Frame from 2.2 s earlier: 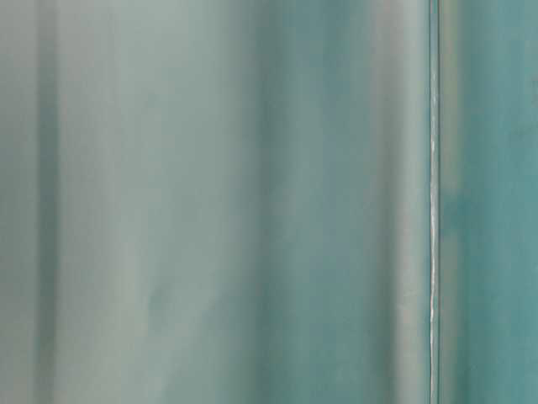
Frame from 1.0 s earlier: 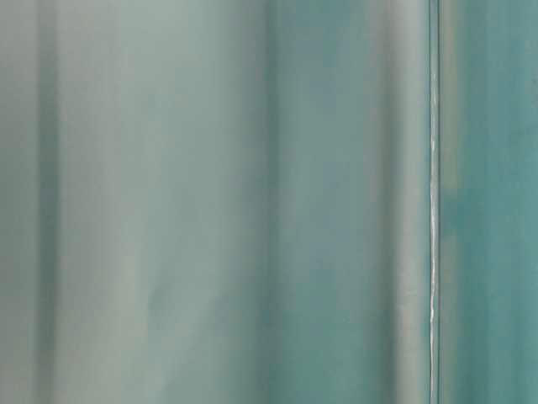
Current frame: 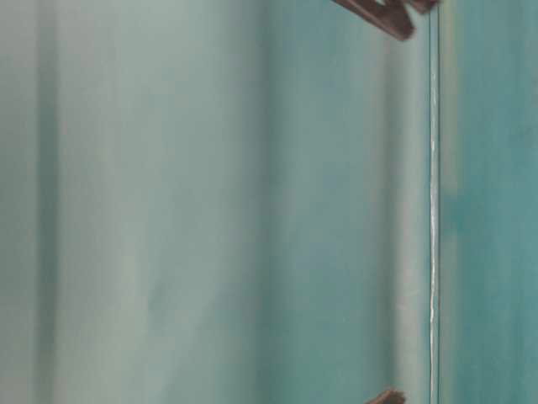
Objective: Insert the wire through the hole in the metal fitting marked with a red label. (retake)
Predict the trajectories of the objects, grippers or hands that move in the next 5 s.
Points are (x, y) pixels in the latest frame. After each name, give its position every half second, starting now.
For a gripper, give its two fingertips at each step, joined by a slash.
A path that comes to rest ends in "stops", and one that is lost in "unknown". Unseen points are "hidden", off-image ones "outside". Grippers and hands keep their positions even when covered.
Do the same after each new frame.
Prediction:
thin white wire: hidden hidden hidden hidden hidden hidden hidden hidden (478, 91) (471, 89) (462, 87)
right gripper: (408, 35)/(431, 8) (467, 54)/(494, 26) (514, 71)/(536, 42) (536, 81)/(536, 54) (536, 97)/(536, 76) (536, 99)/(536, 88) (536, 92)/(536, 90) (536, 98)/(536, 96) (488, 95)/(492, 90) (468, 86)/(475, 81) (459, 77)/(466, 73)
left gripper: (398, 392)/(420, 402) (429, 380)/(459, 402) (457, 371)/(489, 402) (457, 371)/(489, 402) (457, 371)/(489, 402) (457, 371)/(489, 402) (457, 371)/(489, 402) (457, 371)/(489, 402) (408, 362)/(435, 393) (408, 367)/(427, 388) (422, 376)/(433, 386)

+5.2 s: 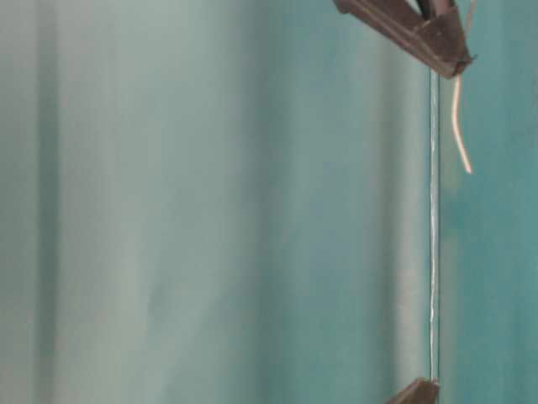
left gripper: (427, 380)/(435, 385) outside outside (536, 372)/(536, 379) (536, 360)/(536, 367) (536, 360)/(536, 367) (536, 358)/(536, 365) (536, 356)/(536, 363) (536, 354)/(536, 360) (536, 346)/(536, 353) (536, 339)/(536, 346)

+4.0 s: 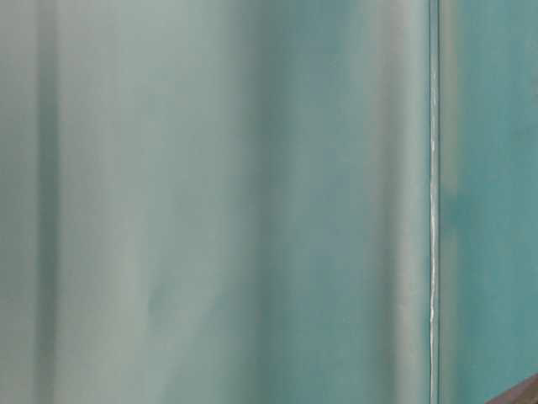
right gripper: outside outside outside (536, 137)/(536, 137) (536, 156)/(536, 156) (536, 163)/(536, 163) (536, 165)/(536, 165) (536, 169)/(536, 169) (536, 172)/(536, 172) (536, 170)/(536, 170) (536, 168)/(536, 168)
left gripper: (536, 353)/(536, 360) (536, 346)/(536, 353) (536, 339)/(536, 346) (536, 331)/(536, 338) (536, 324)/(536, 330) (536, 340)/(536, 347) (536, 354)/(536, 361) (536, 355)/(536, 361) (536, 355)/(536, 362) outside outside

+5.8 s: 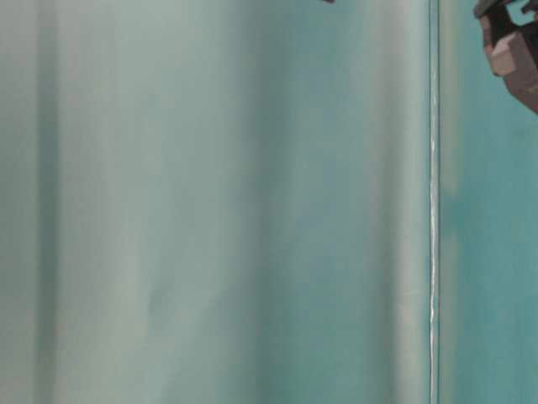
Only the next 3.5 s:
right gripper: (536, 166)/(536, 166) (536, 166)/(536, 166) (536, 169)/(536, 175) (514, 168)/(536, 179) (483, 165)/(532, 176) (462, 153)/(508, 164) (451, 132)/(487, 140) (456, 127)/(493, 133)

